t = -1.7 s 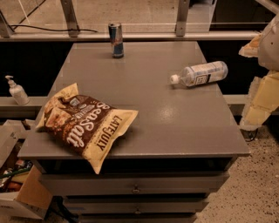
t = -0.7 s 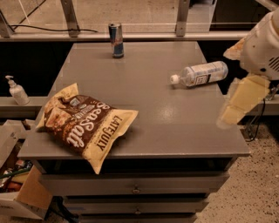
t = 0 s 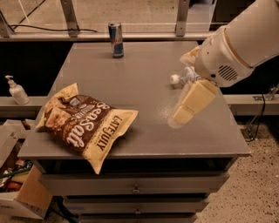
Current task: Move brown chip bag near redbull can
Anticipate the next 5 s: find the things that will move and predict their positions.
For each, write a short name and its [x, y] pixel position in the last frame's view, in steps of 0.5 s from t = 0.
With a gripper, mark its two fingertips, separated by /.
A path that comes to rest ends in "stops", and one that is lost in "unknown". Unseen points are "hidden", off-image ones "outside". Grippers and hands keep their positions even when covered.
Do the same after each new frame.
brown chip bag: [85, 124] [85, 124] [85, 124] [85, 124] [85, 124] [86, 123] [88, 121] [93, 115] [100, 106] [109, 95] [123, 80]
robot gripper: [173, 125]/[181, 60] [142, 133]/[149, 67] [119, 145]/[124, 78] [104, 154]/[110, 89] [95, 157]/[103, 96] [92, 150]/[101, 101] [99, 128]/[103, 107] [107, 108]/[107, 102] [110, 98]/[111, 93] [116, 85]/[118, 80] [129, 69]/[131, 64]

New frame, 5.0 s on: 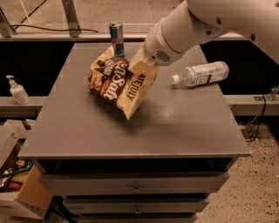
brown chip bag: [123, 80] [132, 73] [141, 66] [146, 59] [150, 51] [149, 51] [147, 51] [146, 53] [145, 55] [145, 56] [145, 58]
robot gripper: [129, 69]/[131, 64] [137, 62]/[138, 57] [144, 54]/[146, 49] [149, 47]/[151, 42] [154, 39]/[156, 35] [152, 40]/[154, 36] [150, 41]/[152, 37] [149, 46]/[151, 41] [149, 49]/[151, 43] [148, 51]/[151, 46] [144, 61]/[149, 43]

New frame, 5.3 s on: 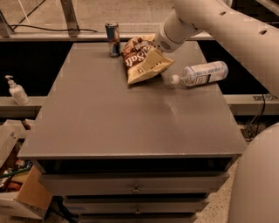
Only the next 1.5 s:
robot gripper: [139, 70]/[147, 40] [148, 64]/[158, 33] [156, 59]/[168, 26] [162, 56]/[175, 21]

